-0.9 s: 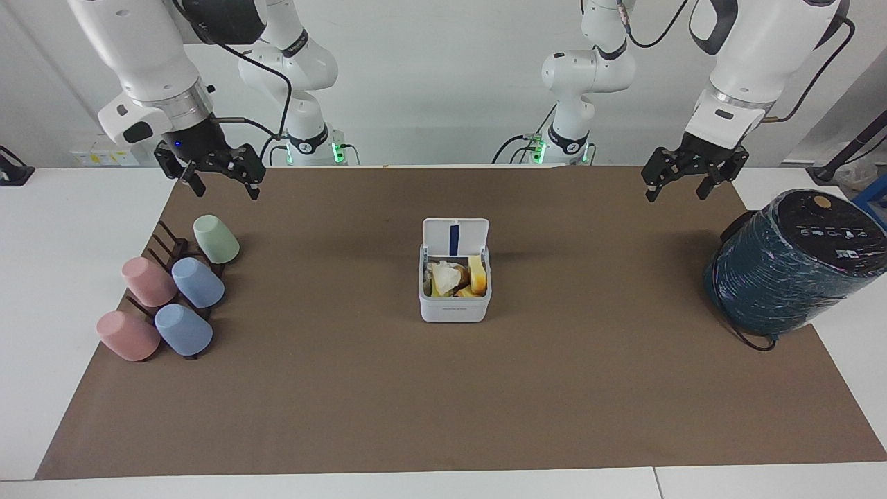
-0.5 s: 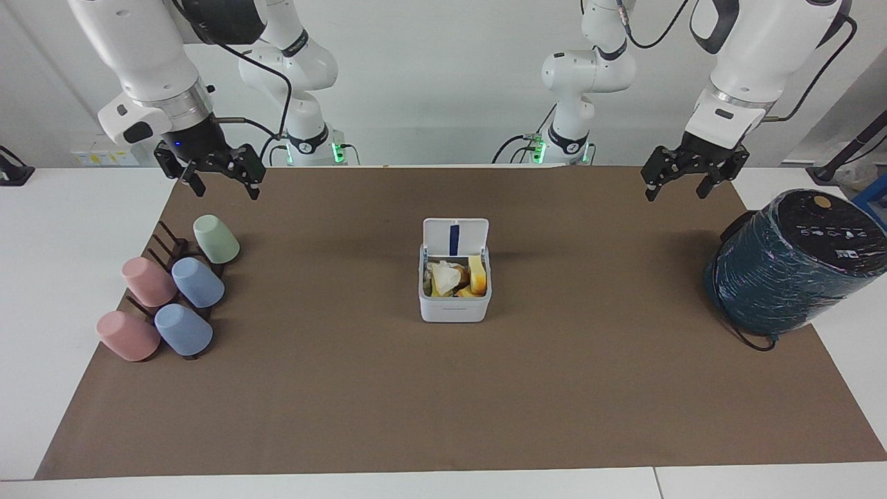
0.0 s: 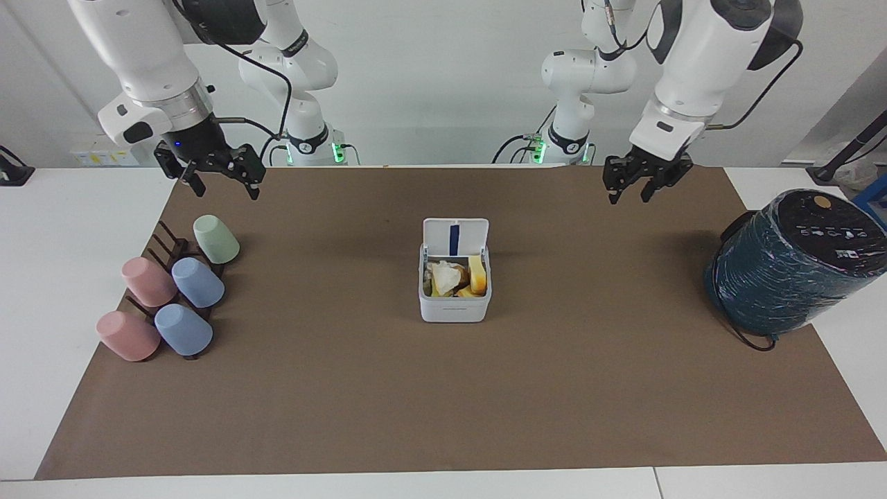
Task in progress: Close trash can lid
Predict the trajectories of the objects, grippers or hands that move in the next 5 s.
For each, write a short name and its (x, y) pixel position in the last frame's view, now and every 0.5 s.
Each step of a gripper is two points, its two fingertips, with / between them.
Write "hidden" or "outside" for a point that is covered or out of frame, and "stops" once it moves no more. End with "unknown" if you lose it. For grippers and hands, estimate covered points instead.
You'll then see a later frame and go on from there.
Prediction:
white trash can lid: (455, 237) (455, 237) (455, 237) (455, 245) (455, 252) (455, 257) (455, 264) stops
robot's left gripper: (594, 198)/(616, 196) (521, 197)/(522, 197) (489, 228)/(489, 228) (482, 241)/(483, 241) (476, 255)/(476, 255) (473, 265)/(474, 265) (470, 280)/(470, 279) (469, 288)/(470, 288) (470, 290)/(471, 290) (527, 281)/(528, 281) (609, 255)/(610, 255)

